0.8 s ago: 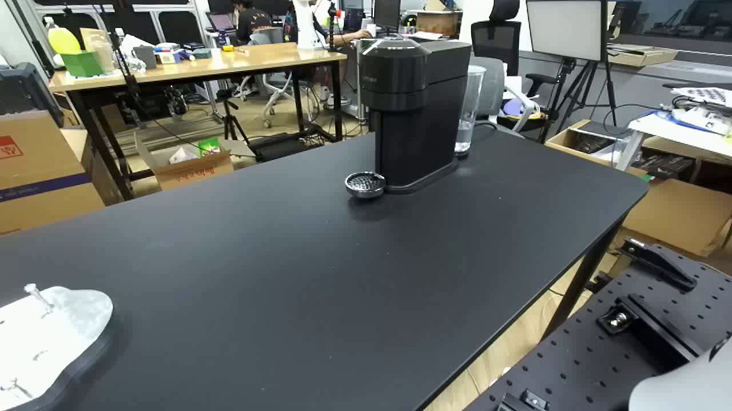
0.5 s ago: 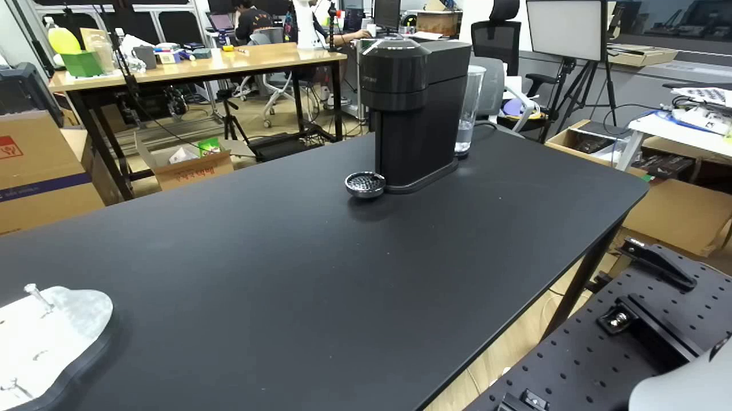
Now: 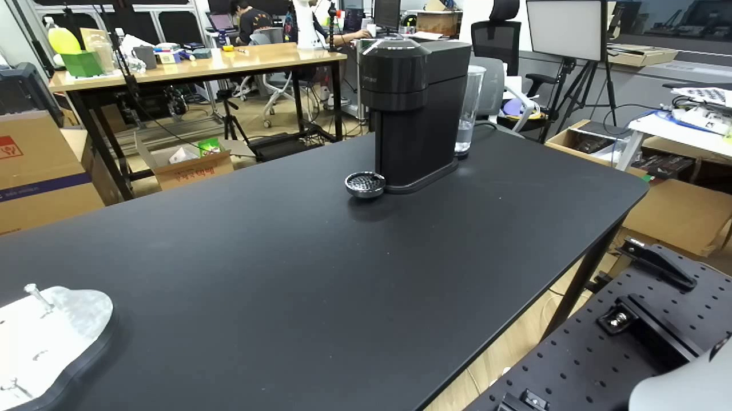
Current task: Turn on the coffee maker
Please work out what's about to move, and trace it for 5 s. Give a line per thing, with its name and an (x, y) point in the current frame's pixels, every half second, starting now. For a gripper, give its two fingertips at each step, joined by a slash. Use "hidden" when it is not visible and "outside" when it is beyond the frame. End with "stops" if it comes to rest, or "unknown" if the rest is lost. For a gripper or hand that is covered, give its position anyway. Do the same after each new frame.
black robot gripper: outside outside outside outside outside (388, 11)/(392, 11) (389, 29)/(393, 29) (390, 36)/(394, 36) stops

